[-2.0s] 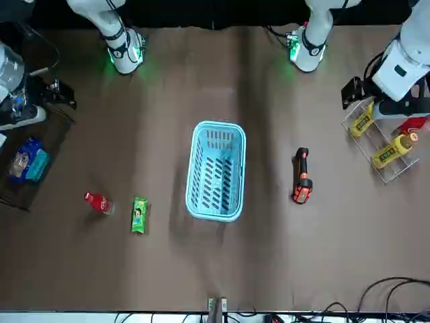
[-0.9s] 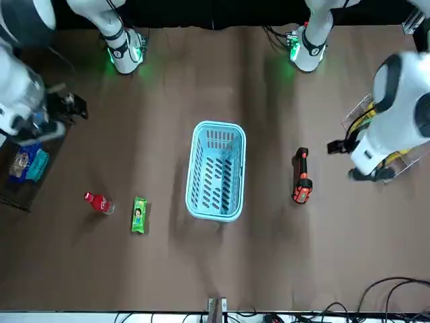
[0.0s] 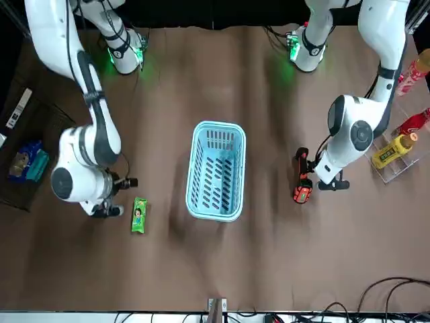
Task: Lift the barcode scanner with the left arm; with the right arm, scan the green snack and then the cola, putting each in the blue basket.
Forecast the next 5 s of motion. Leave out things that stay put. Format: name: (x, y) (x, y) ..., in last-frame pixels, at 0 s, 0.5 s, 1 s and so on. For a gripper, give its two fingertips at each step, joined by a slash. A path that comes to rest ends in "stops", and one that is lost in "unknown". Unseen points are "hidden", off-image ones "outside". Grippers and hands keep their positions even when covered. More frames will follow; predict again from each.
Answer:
black and orange barcode scanner: (302, 177) (302, 177) (302, 177) (304, 176) (305, 176) (312, 174) (316, 160) (303, 143) (278, 123) (260, 113) (248, 119)
green snack packet: (139, 215) (139, 215) (139, 215) (141, 216) (141, 216) (147, 210) (152, 199) (168, 184) (191, 169) (207, 162) (212, 164)
left gripper: (137, 180)/(137, 186) (139, 196)/(139, 201) (141, 201)/(141, 206) (143, 205)/(143, 209) (143, 208)/(143, 211) (149, 204)/(149, 206) (154, 192)/(154, 194) (169, 177)/(169, 179) (192, 161)/(192, 164) (208, 155)/(208, 158) (213, 157)/(213, 160)
right gripper: (302, 163)/(304, 171) (296, 164)/(300, 173) (294, 166)/(300, 173) (297, 167)/(302, 172) (299, 167)/(303, 172) (305, 163)/(309, 169) (309, 151)/(311, 157) (297, 135)/(299, 141) (271, 117)/(273, 123) (253, 109)/(254, 114) (241, 115)/(242, 120)

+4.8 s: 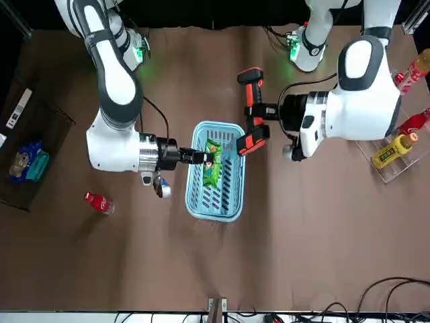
black and orange barcode scanner: (253, 112) (241, 128) (236, 131) (232, 131) (242, 130) (257, 134) (267, 140) stops
green snack packet: (212, 164) (211, 164) (210, 165) (209, 166) (208, 166) (208, 166) (209, 172) (212, 185) (218, 182) (221, 174) (221, 174)
left gripper: (213, 157)/(213, 159) (212, 158)/(212, 161) (211, 159)/(211, 162) (210, 160)/(210, 163) (210, 160)/(210, 163) (210, 160)/(210, 163) (210, 161)/(210, 165) (212, 165)/(212, 170) (205, 174)/(206, 180) (168, 178)/(168, 185) (123, 180)/(123, 186)
right gripper: (246, 109)/(247, 114) (234, 124)/(234, 129) (228, 127)/(229, 132) (224, 127)/(225, 132) (235, 127)/(235, 132) (249, 131)/(250, 136) (259, 136)/(260, 141) stops

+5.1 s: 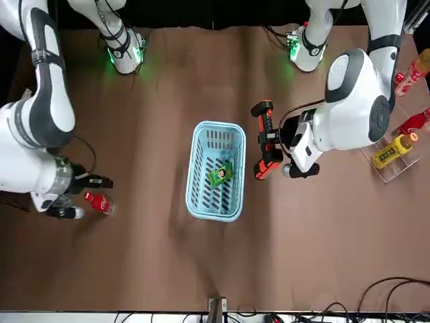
black and orange barcode scanner: (267, 141) (267, 141) (268, 141) (268, 141) (268, 141) (268, 141) (267, 140) (266, 139) (262, 136) (258, 132) (248, 128)
red cola bottle: (100, 203) (100, 203) (100, 203) (100, 203) (100, 203) (103, 199) (120, 180) (137, 161) (150, 152) (161, 146) (171, 141)
left gripper: (112, 180)/(112, 187) (93, 178)/(93, 186) (96, 185)/(95, 193) (97, 188)/(96, 197) (96, 190)/(93, 197) (98, 187)/(95, 194) (113, 169)/(109, 177) (129, 150)/(125, 158) (140, 142)/(136, 150) (149, 135)/(145, 144) (160, 130)/(155, 139)
right gripper: (259, 136)/(261, 141) (259, 136)/(261, 141) (260, 136)/(261, 142) (260, 137)/(261, 142) (260, 137)/(261, 142) (260, 137)/(261, 142) (259, 136)/(260, 141) (258, 135)/(259, 141) (254, 132)/(255, 137) (249, 128)/(250, 134) (240, 124)/(240, 129)

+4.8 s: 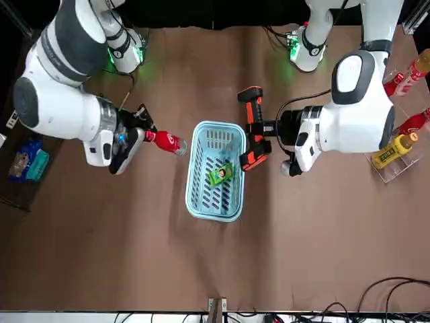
black and orange barcode scanner: (255, 129) (237, 126) (221, 123) (213, 126) (210, 127) (210, 124) (211, 125) (234, 136) (271, 151) (302, 167) (302, 182)
red cola bottle: (167, 142) (178, 140) (187, 138) (186, 138) (185, 138) (185, 139) (184, 139) (187, 139) (196, 143) (208, 150) (212, 154)
left gripper: (155, 131)/(151, 140) (167, 128)/(162, 137) (176, 126)/(171, 135) (176, 126)/(171, 135) (176, 126)/(171, 135) (175, 127)/(170, 135) (175, 127)/(169, 136) (178, 126)/(172, 135) (191, 130)/(184, 137) (209, 138)/(201, 142) (215, 143)/(207, 146)
right gripper: (247, 126)/(247, 131) (229, 121)/(230, 127) (214, 117)/(215, 123) (206, 121)/(207, 126) (203, 121)/(204, 127) (203, 119)/(204, 124) (204, 120)/(205, 125) (227, 131)/(228, 136) (265, 147)/(266, 152) (295, 163)/(297, 168) (294, 179)/(297, 184)

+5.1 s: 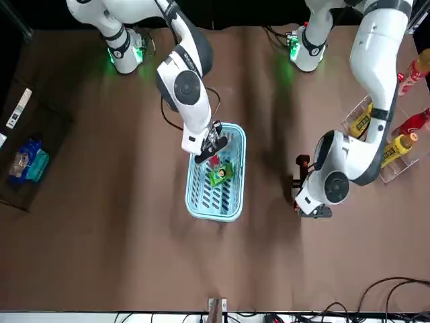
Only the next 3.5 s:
left gripper: (216, 143)/(208, 147) (217, 141)/(209, 144) (218, 139)/(210, 142) (218, 138)/(210, 141) (222, 137)/(207, 141) (181, 144)/(171, 151) (134, 152)/(131, 163) (95, 158)/(99, 172)
right gripper: (294, 182)/(297, 186) (292, 184)/(296, 188) (291, 184)/(296, 191) (300, 183)/(304, 192) (314, 159)/(317, 170) (321, 144)/(323, 155) (326, 130)/(328, 143) (330, 120)/(332, 133)

